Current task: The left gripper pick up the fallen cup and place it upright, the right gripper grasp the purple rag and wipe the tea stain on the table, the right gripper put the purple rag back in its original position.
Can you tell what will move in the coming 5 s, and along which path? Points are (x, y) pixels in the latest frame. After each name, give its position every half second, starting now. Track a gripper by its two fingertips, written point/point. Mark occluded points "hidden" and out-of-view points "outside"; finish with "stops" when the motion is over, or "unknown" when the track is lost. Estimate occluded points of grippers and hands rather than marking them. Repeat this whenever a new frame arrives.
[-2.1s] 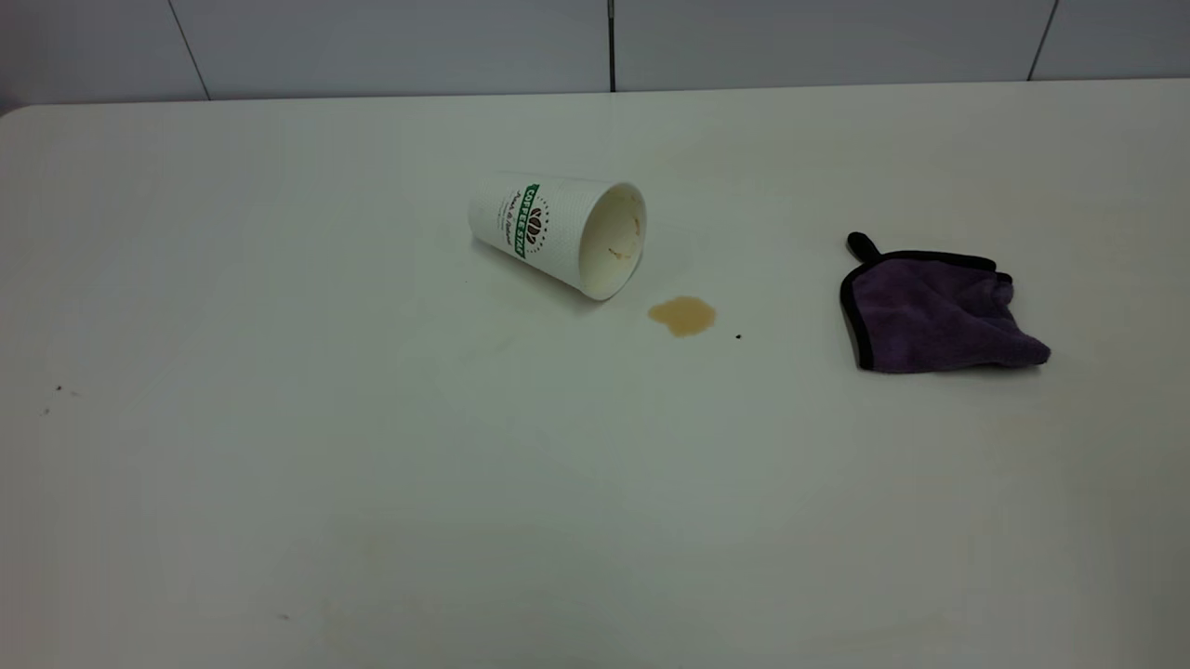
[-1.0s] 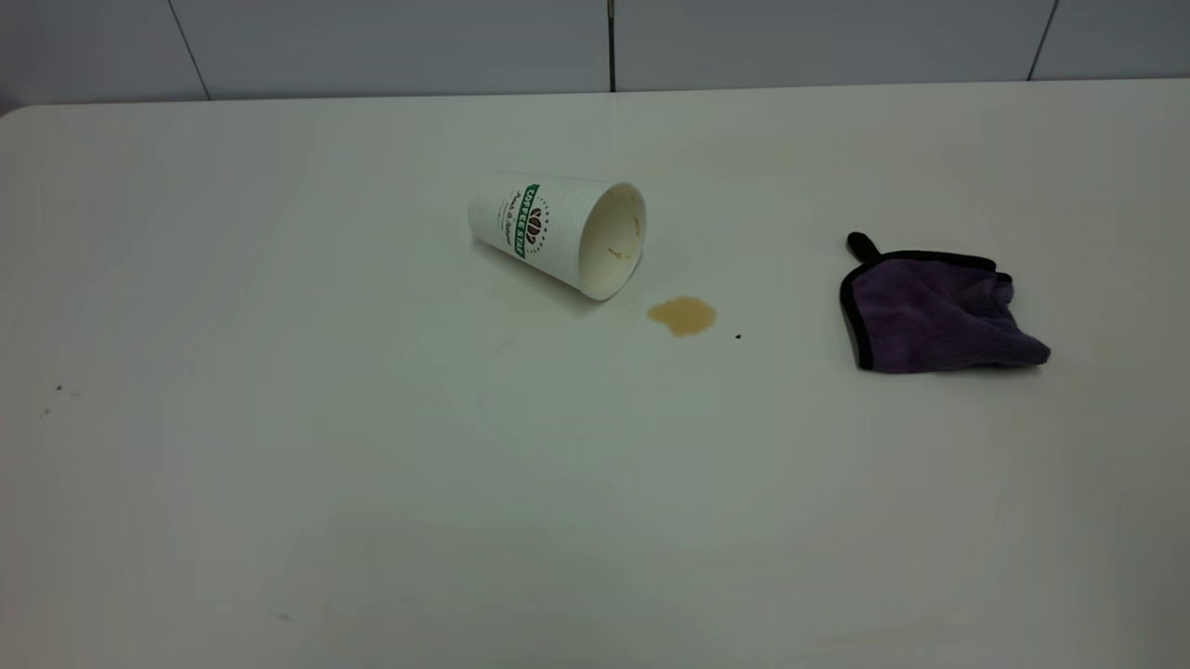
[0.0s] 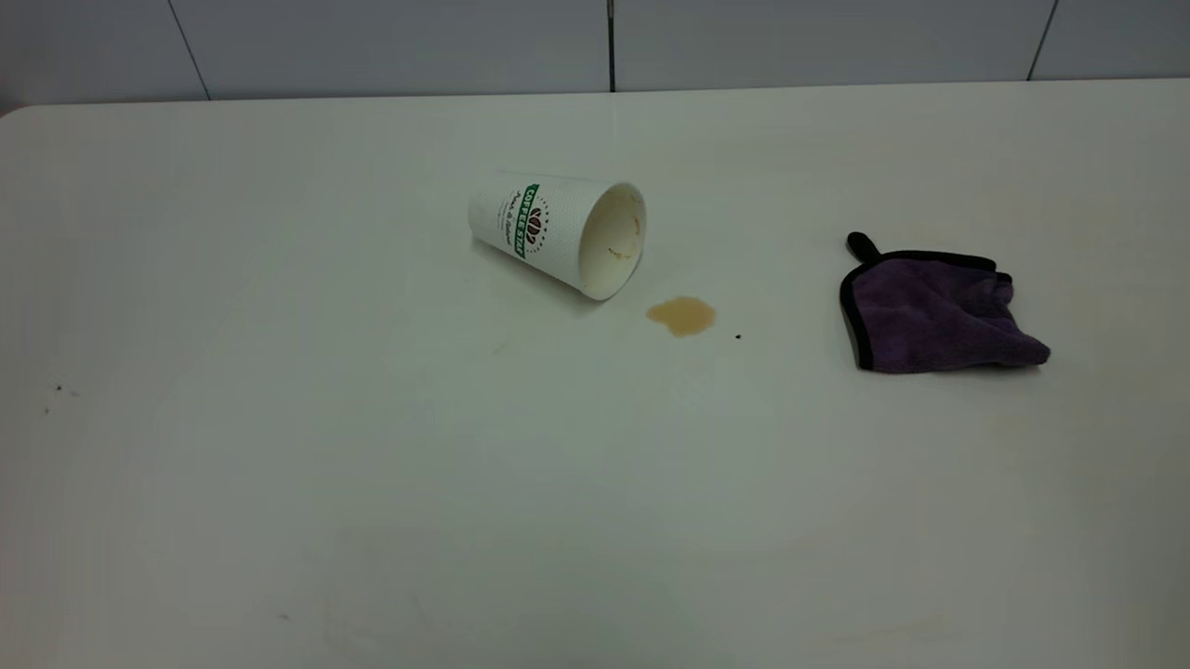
white paper cup: (560, 234) (560, 234) (560, 234) (560, 234) (560, 234) (547, 208) (530, 174) (512, 140) (507, 146) (507, 167) (514, 180)
robot's left gripper: outside outside outside (518, 59)/(552, 99) (541, 127)/(601, 208) (577, 156)/(624, 228) (558, 175)/(585, 220) (499, 79)/(499, 79) (455, 23)/(455, 23) (446, 113)/(449, 113) (435, 146)/(490, 145)

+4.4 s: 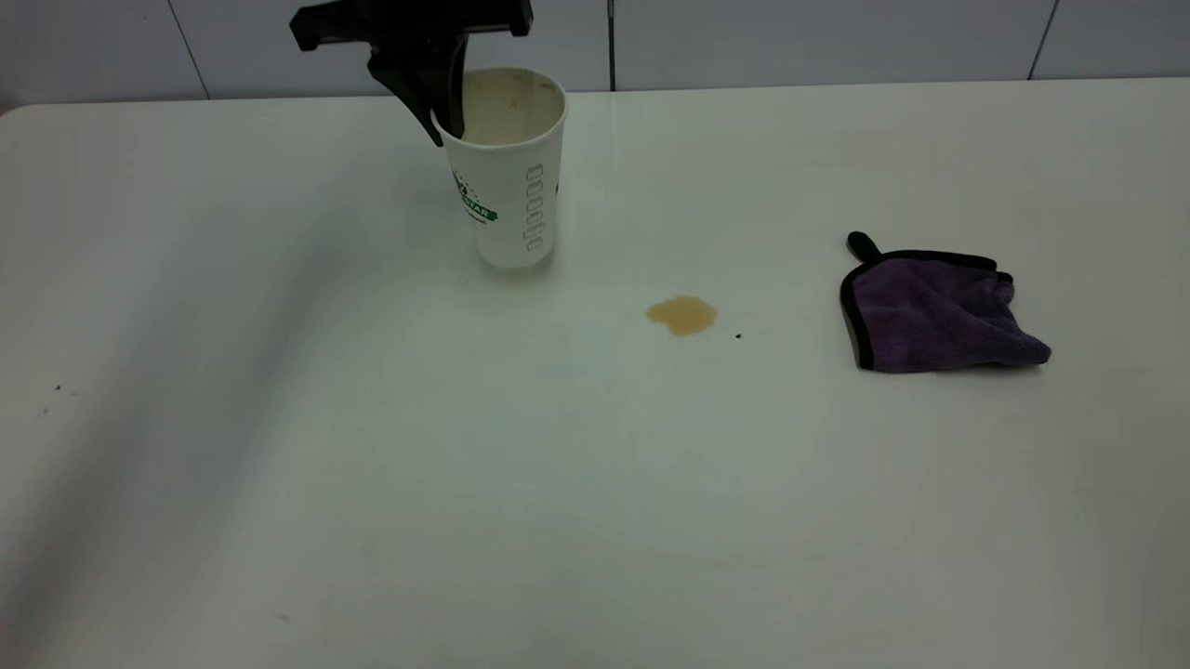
white paper cup: (506, 165) (513, 178) (520, 191) (528, 204) stops
robot's left gripper: (444, 105)/(445, 105) (439, 146)/(486, 145) outside outside outside outside stops

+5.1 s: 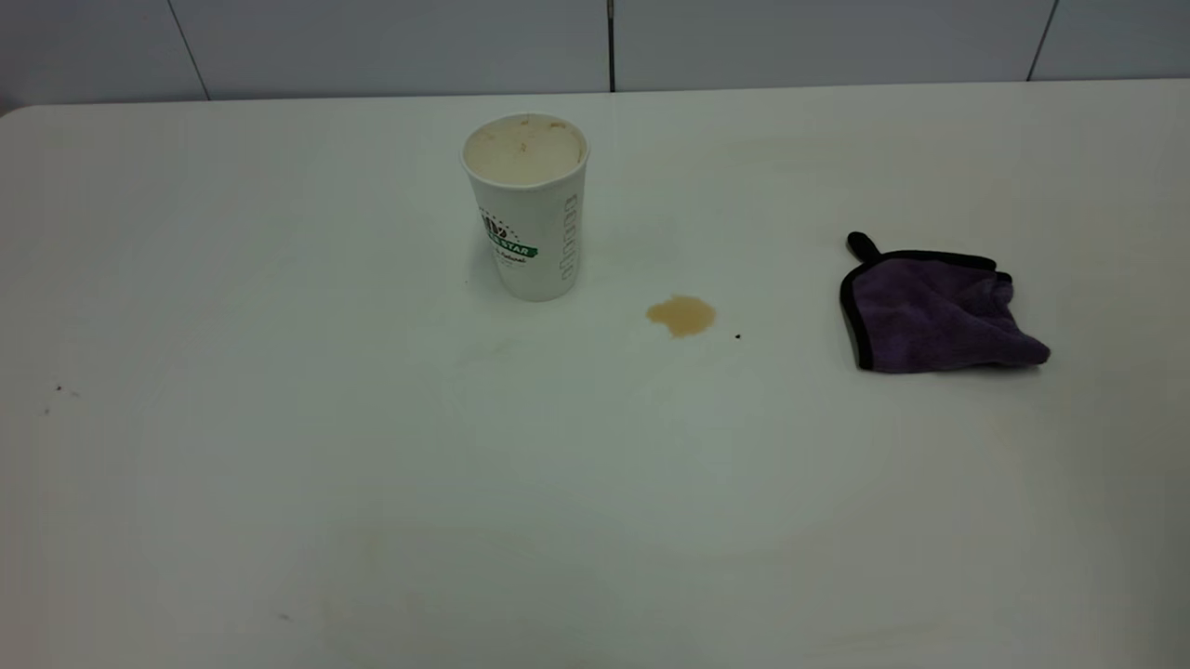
purple rag: (935, 314) (935, 314) (935, 314) (935, 315) (935, 315) (899, 310) (817, 297) (736, 284) (691, 287) (694, 294) (733, 295)
robot's right gripper: outside outside (1122, 148)/outside (1015, 240)/(1100, 212) (933, 293)/(997, 261) (904, 318)/(957, 292) (863, 301)/(873, 297) (738, 260)/(748, 258) (689, 261)/(700, 260) (678, 318)/(689, 317) (737, 289)/(748, 287)

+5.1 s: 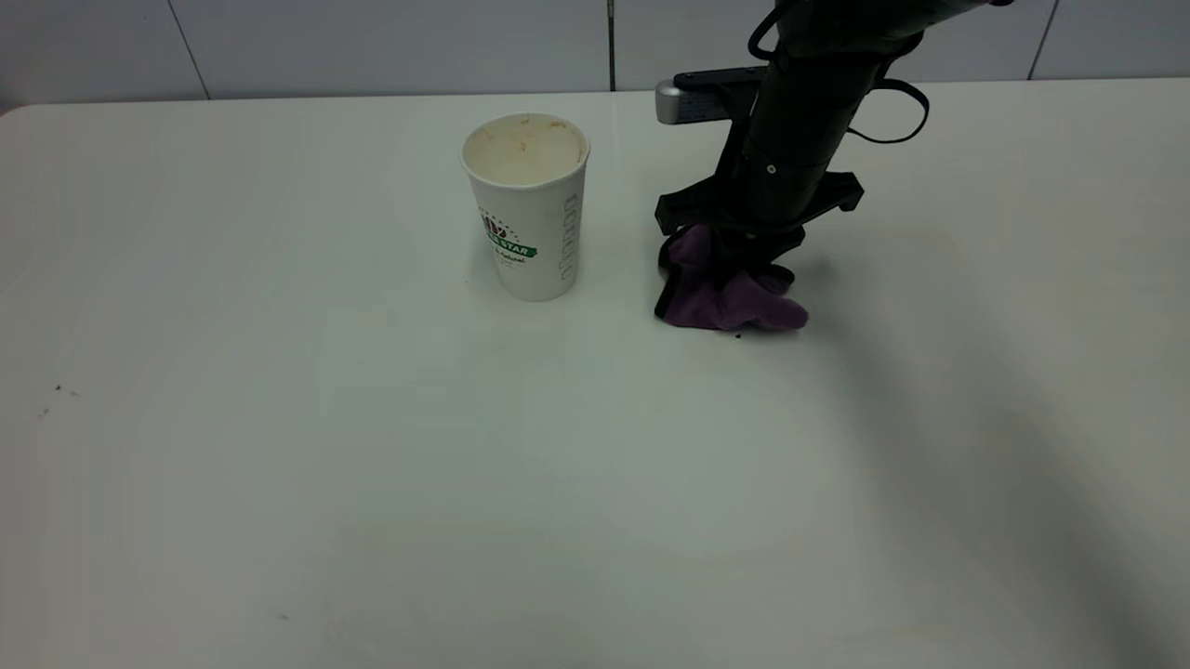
purple rag: (723, 286) (764, 325) (851, 312) (939, 300) (1026, 288) stops
robot's right gripper: (722, 272)/(734, 270) (762, 316)/(773, 315) (972, 284)/(984, 285) (1013, 279)/(1052, 279) (1063, 153)/(1152, 149) outside outside stops

